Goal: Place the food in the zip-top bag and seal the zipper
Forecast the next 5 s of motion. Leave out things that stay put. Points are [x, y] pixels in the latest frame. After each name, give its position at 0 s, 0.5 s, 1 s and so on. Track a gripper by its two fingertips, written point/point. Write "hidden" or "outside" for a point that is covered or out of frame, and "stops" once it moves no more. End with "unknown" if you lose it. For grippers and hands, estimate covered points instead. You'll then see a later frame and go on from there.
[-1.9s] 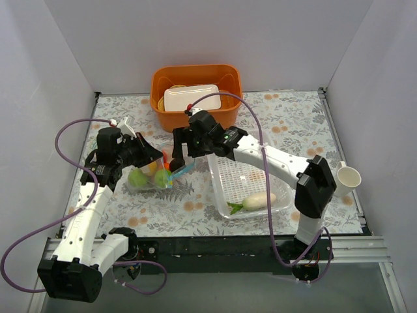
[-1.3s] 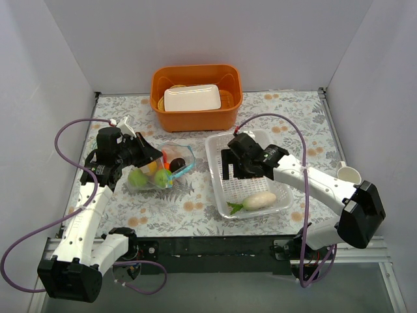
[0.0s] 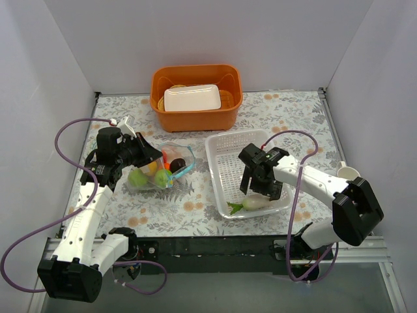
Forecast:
white radish with green leaves: [256, 202] [248, 194] [243, 189] [242, 189] [241, 189] [239, 187] [224, 173] [186, 175] [178, 174] [172, 163] [164, 157]
robot's left gripper: [161, 153]/[162, 153] [161, 153]/[162, 153] [161, 154]/[162, 154] [161, 154]/[162, 154] [161, 155]/[162, 155] [161, 155]/[162, 155] [161, 155]/[162, 155] [161, 155]/[162, 155] [161, 156]/[162, 156] [163, 159]/[164, 158] [165, 164]/[166, 164]
robot's right gripper: [247, 193]/[269, 199] [244, 189]/[261, 192] [233, 180]/[252, 181] [233, 184]/[252, 185] [234, 187]/[250, 188] [235, 188]/[245, 188] [222, 167]/[232, 167] [182, 177]/[190, 174] [174, 170]/[182, 167] [169, 159]/[177, 158] [160, 154]/[168, 157]

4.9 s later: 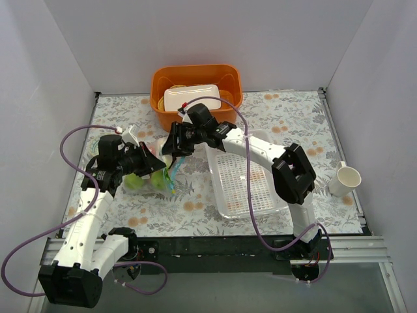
white perforated basket: [248, 174] [248, 174] [248, 174] [248, 174] [248, 174] [246, 174] [239, 170] stops
robot's left gripper: [165, 165]/[166, 164] [164, 161]/[165, 161] [156, 154]/[157, 153] stops
robot's right gripper: [161, 154]/[169, 156] [155, 158]/[168, 159] [175, 153]/[194, 150] [231, 189]/[252, 188] [231, 205]/[251, 200] [238, 206]/[245, 204] [232, 199]/[238, 198] [239, 190]/[246, 192] [231, 178]/[241, 180] [239, 202]/[250, 202] [233, 167]/[244, 168]

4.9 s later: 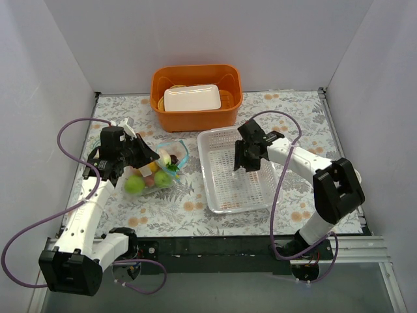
clear zip-top bag with blue zipper: [155, 168] [154, 168] [153, 169] [151, 170] [152, 170] [154, 170] [157, 168] [161, 166] [166, 166] [168, 164] [168, 163]
dark purple round fruit: [171, 161] [170, 161] [170, 163] [171, 165] [171, 166] [170, 164] [171, 161] [173, 158] [178, 157] stops
robot's left gripper: [158, 156]/[159, 155] [155, 151]/[156, 151] [153, 152]/[154, 151] [153, 152]/[153, 151] [153, 152]/[154, 152] [153, 152]/[154, 152] [161, 162]/[162, 161] [164, 164]/[167, 163] [156, 169]/[171, 164] [164, 196]/[168, 185] [169, 199]/[171, 185]
robot's right gripper: [234, 169]/[245, 171] [193, 160]/[204, 159] [178, 165]/[188, 166] [176, 167]/[185, 168] [179, 170]/[190, 171] [182, 168]/[182, 168] [177, 155]/[177, 155] [178, 154]/[178, 154] [188, 154]/[188, 154] stops

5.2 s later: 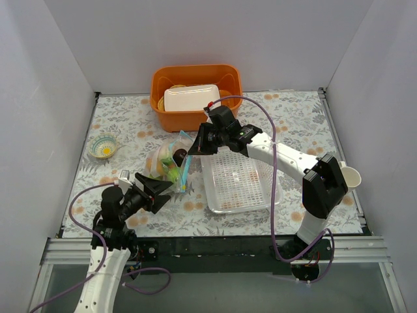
robot's left gripper: [170, 196]/[172, 182] [173, 191]/[175, 178] [182, 194]/[185, 184] [180, 186]/[182, 180] [179, 184]/[179, 182] [179, 184]/[179, 183] [180, 183]/[181, 182] [180, 183]/[180, 182] [180, 182]/[180, 182] [180, 183]/[180, 183] [179, 186]/[179, 186]
robot's right gripper: [189, 152]/[189, 152] [189, 153]/[189, 153] [189, 153]/[189, 153] [189, 153]/[189, 153] [189, 152]/[189, 152] [199, 155]/[209, 156] [191, 193]/[199, 192] [182, 191]/[188, 191] [180, 188]/[184, 188] stops

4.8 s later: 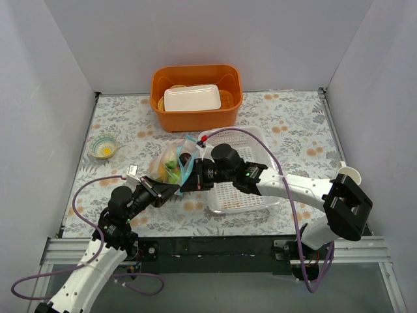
robot's left gripper: [179, 186]/[179, 185] [179, 187]/[179, 186] [179, 191]/[181, 184] [179, 185]/[180, 181] [180, 183]/[181, 179] [180, 186]/[181, 179] [181, 183]/[182, 179] [181, 178]/[181, 177] [180, 181]/[180, 180] [181, 187]/[181, 187] [180, 191]/[180, 190]
robot's right gripper: [181, 188]/[181, 188] [183, 187]/[183, 187] [185, 178]/[185, 178] [186, 178]/[186, 178] [185, 178]/[185, 178] [185, 178]/[185, 178] [185, 177]/[185, 177] [185, 177]/[185, 177] [184, 178]/[184, 178] [187, 177]/[187, 177] [192, 172]/[192, 172]

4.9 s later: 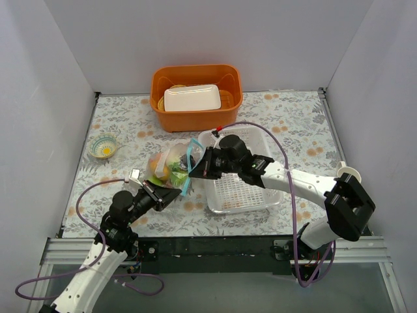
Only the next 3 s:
robot's left gripper: [180, 190]/[181, 190] [179, 195]/[179, 194] [178, 197]/[178, 196] [177, 199]/[177, 199] [175, 202]/[176, 201] [175, 203]/[175, 202] [169, 202]/[175, 190]
robot's right gripper: [191, 173]/[191, 173] [198, 164]/[198, 164] [199, 155]/[199, 155] [199, 150]/[199, 150] [201, 146]/[201, 146] [201, 143]/[201, 143] [205, 132]/[208, 133]

